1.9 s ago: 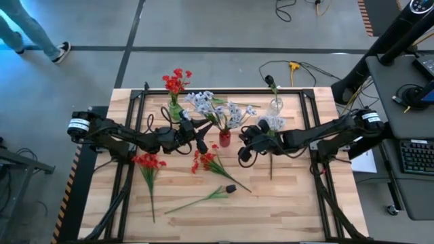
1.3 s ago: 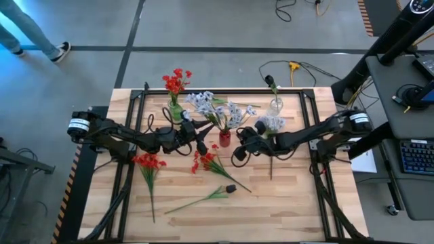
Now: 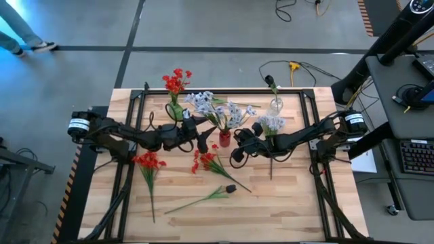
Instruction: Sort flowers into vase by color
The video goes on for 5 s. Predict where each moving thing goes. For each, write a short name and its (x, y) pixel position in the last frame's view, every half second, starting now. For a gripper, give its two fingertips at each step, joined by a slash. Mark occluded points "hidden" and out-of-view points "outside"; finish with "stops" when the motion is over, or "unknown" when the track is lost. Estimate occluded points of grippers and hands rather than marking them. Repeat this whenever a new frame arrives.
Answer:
pale blue flower bunch: (210, 110) (211, 113) (212, 116) (213, 119) stops
pale blue flower bunch: (233, 119) (231, 116) (229, 114) (227, 113) stops
robot's left gripper: (212, 118)/(216, 126) (217, 122)/(220, 127) (219, 125)/(220, 126) (221, 127)/(222, 128) (223, 128)/(223, 129) (221, 126)/(223, 131) (219, 126)/(223, 135) (210, 134)/(213, 143) (206, 140)/(208, 150) (195, 149)/(197, 159) (195, 167)/(196, 177)
robot's right gripper: (234, 137)/(234, 137) (233, 137)/(233, 137) (233, 137)/(233, 137) (233, 137)/(233, 137) (233, 137)/(233, 137) (233, 137)/(233, 137) (236, 136)/(236, 136) (243, 140)/(243, 140) (259, 155)/(259, 154) (254, 173)/(254, 173) (243, 177)/(243, 177)

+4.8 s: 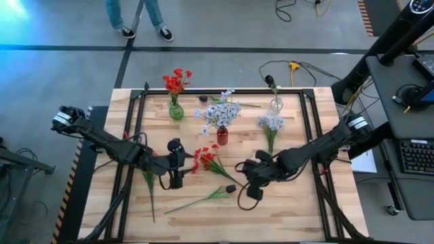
black tulip: (205, 198) (205, 198) (205, 198) (205, 198) (207, 200) (209, 199) (214, 197) (220, 191) (230, 184) (237, 188) (241, 186)
robot's left gripper: (195, 158)/(196, 168) (198, 180)/(198, 190) (198, 194)/(198, 205) (197, 194)/(198, 203) (198, 200)/(198, 200) (200, 201)/(200, 201) (205, 198)/(205, 198) (212, 193)/(212, 193) (223, 183)/(223, 183) (230, 189)/(230, 189) (235, 188)/(235, 188)
robot's right gripper: (247, 177)/(247, 177) (241, 177)/(241, 177) (242, 180)/(242, 180) (242, 181)/(242, 181) (242, 181)/(242, 181) (238, 183)/(238, 183) (243, 183)/(243, 183) (248, 179)/(248, 179) (248, 180)/(248, 180) (247, 183)/(247, 183) (245, 183)/(245, 183)

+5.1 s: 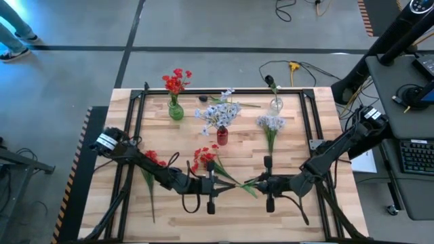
black tulip: (241, 186) (241, 180) (242, 180) (244, 179) (250, 176) (256, 173) (268, 144) (279, 115) (285, 96) (287, 87) (286, 84)
robot's left gripper: (235, 187)/(235, 187) (234, 180)/(234, 180) (235, 180)/(235, 180) (235, 179)/(235, 179) (234, 174)/(236, 181) (229, 170)/(233, 183) (227, 171)/(231, 184) (219, 155)/(225, 168) (216, 150)/(223, 163) (213, 147)/(221, 159) (213, 147)/(220, 158)
robot's right gripper: (245, 183)/(245, 183) (245, 186)/(245, 179) (243, 185)/(243, 173) (243, 182)/(243, 178) (243, 181)/(243, 180) (248, 171)/(248, 171) (261, 145)/(261, 145) (271, 111)/(271, 111) (281, 94)/(281, 94) (289, 81)/(289, 81) (288, 79)/(288, 78)

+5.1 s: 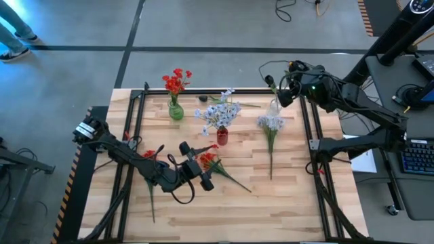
black tulip: (285, 84) (281, 84) (278, 84) (277, 85) (277, 86) stops
robot's left gripper: (213, 147)/(220, 158) (213, 147)/(220, 159) (213, 147)/(220, 159) (213, 147)/(220, 159) (213, 147)/(220, 159) (213, 147)/(220, 159) (214, 156)/(221, 168) (215, 174)/(221, 187) (192, 179)/(201, 186) (156, 183)/(167, 185) (145, 187)/(154, 188)
robot's right gripper: (287, 79)/(287, 79) (283, 82)/(283, 81) (279, 83)/(279, 83) (280, 83)/(281, 82) (279, 83)/(285, 79) (282, 80)/(290, 76) (280, 91)/(286, 86) (277, 102)/(281, 96) (276, 107)/(280, 100) stops

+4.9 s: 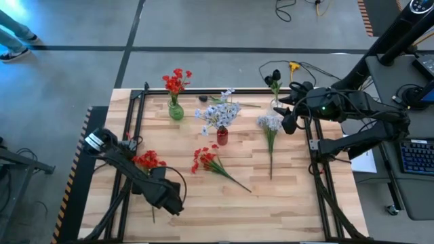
red flower bunch: (150, 178) (150, 178) (151, 178) (162, 171) (174, 158) (179, 134) (174, 111) (176, 98) (178, 85) (181, 69) (177, 66)
robot's left gripper: (151, 186)/(161, 187) (145, 190)/(154, 191) (149, 190)/(153, 190) (151, 189)/(151, 189) (174, 171)/(174, 171) (184, 145)/(184, 145) (172, 111)/(172, 111) (160, 101)/(160, 101) (173, 93)/(173, 93) (176, 83)/(176, 83) (177, 70)/(177, 70)

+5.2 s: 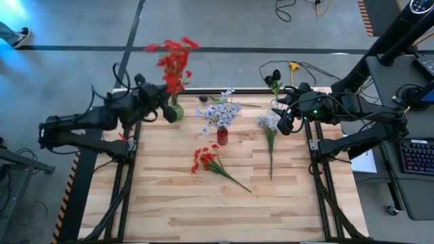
red flower bunch: (173, 70) (161, 91) (161, 88) (160, 85) (162, 83) (166, 83) (168, 86) (168, 91) (168, 95) stops
robot's left gripper: (177, 83)/(177, 83) (172, 97)/(172, 97) (165, 93)/(165, 93) (167, 90)/(167, 90) (170, 91)/(170, 91) (171, 92)/(171, 92) (167, 90)/(170, 91) (167, 92)/(173, 95) (166, 94)/(177, 100) (166, 99)/(178, 105) (165, 104)/(176, 110)

